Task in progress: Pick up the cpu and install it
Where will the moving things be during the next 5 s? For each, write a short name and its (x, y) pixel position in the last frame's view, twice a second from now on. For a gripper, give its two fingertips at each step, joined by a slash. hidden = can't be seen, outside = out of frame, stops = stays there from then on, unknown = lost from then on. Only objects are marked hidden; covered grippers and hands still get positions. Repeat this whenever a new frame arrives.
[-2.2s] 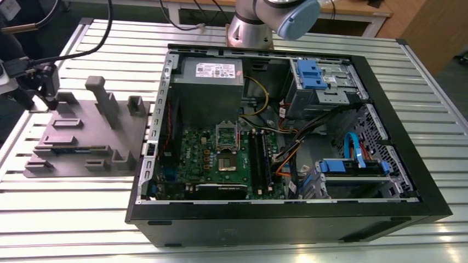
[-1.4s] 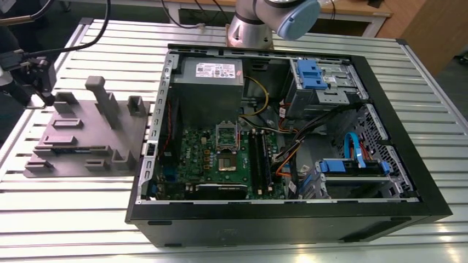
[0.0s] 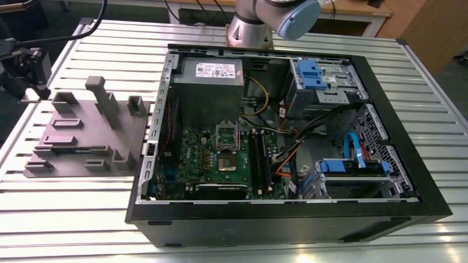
silver square CPU: (30, 96) (28, 93) (26, 91) (24, 89) (23, 87) (20, 85) (18, 83) (17, 81) (15, 79) stops
gripper: (47, 101)/(25, 101) (45, 99)/(23, 99) (44, 97)/(22, 97) (42, 95)/(20, 95) (40, 93)/(18, 93) (38, 91)/(15, 91) (36, 88)/(13, 88) (34, 86)/(11, 86) (32, 83)/(9, 83) stops

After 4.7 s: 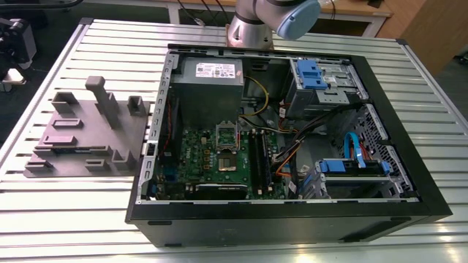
silver square CPU: (13, 76) (13, 76) (16, 76) (17, 75) (16, 75) (13, 71) (11, 68) stops
gripper: (31, 82)/(7, 82) (31, 82)/(7, 82) (32, 82)/(8, 82) (34, 82)/(11, 82) (33, 81)/(10, 81) (30, 77)/(6, 77) (26, 72)/(2, 72) stops

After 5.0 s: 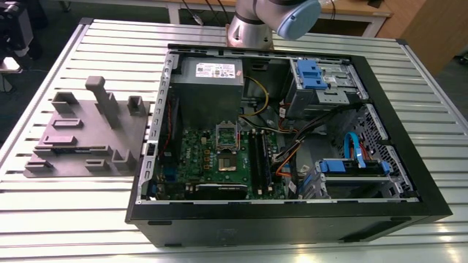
silver square CPU: (10, 65) (11, 65) (13, 65) (14, 65) (16, 65) (17, 65) (18, 65) stops
gripper: (28, 71)/(3, 71) (29, 71)/(4, 71) (31, 71)/(6, 71) (32, 71)/(8, 71) (33, 71)/(9, 71) (35, 71)/(11, 71) (36, 71)/(12, 71) stops

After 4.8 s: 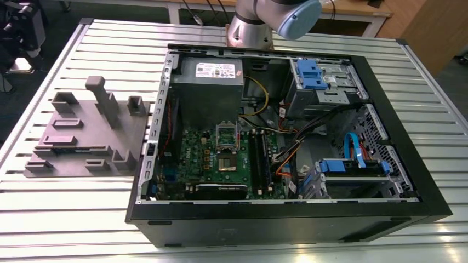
silver square CPU: (21, 65) (23, 65) (24, 65) (26, 65) (27, 65) (28, 65) (30, 65) (31, 65) stops
gripper: (39, 71)/(14, 71) (40, 71)/(15, 71) (41, 71)/(17, 71) (43, 71)/(18, 71) (44, 71)/(20, 71) (45, 71)/(21, 71) (47, 71)/(22, 71) stops

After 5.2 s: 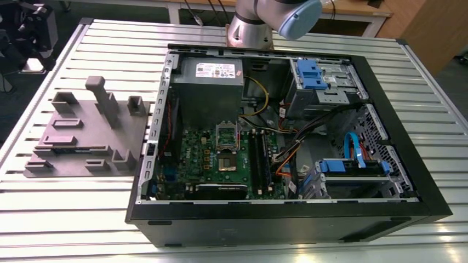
silver square CPU: (34, 66) (34, 66) (35, 66) (36, 66) (37, 66) (38, 66) (39, 66) (41, 66) (43, 66) (45, 66) (48, 66)
gripper: (50, 71)/(26, 71) (51, 71)/(27, 71) (52, 71)/(27, 71) (53, 71)/(29, 71) (54, 72)/(30, 71) (55, 72)/(30, 72) (56, 72)/(31, 72) (57, 72)/(32, 72) (59, 72)/(35, 72) (61, 72)/(37, 72) (64, 72)/(40, 72)

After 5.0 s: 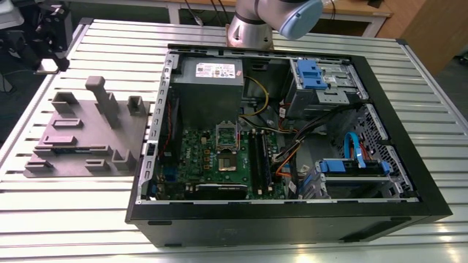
silver square CPU: (48, 66) (53, 66) (57, 66) (61, 66) (62, 66) (63, 66) (63, 66) (60, 61) (60, 60) (62, 60) (69, 60)
gripper: (64, 72)/(40, 72) (68, 72)/(44, 72) (73, 72)/(49, 72) (76, 72)/(52, 72) (78, 72)/(54, 72) (78, 72)/(54, 72) (78, 72)/(54, 72) (76, 69)/(52, 69) (74, 65)/(50, 65) (77, 65)/(52, 65) (83, 65)/(59, 65)

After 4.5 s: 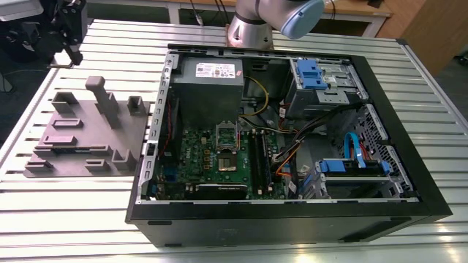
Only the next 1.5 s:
silver square CPU: (62, 60) (69, 60) (75, 60) (82, 61)
gripper: (77, 65)/(52, 65) (83, 65)/(59, 65) (92, 66)/(67, 66) (97, 66)/(73, 66)

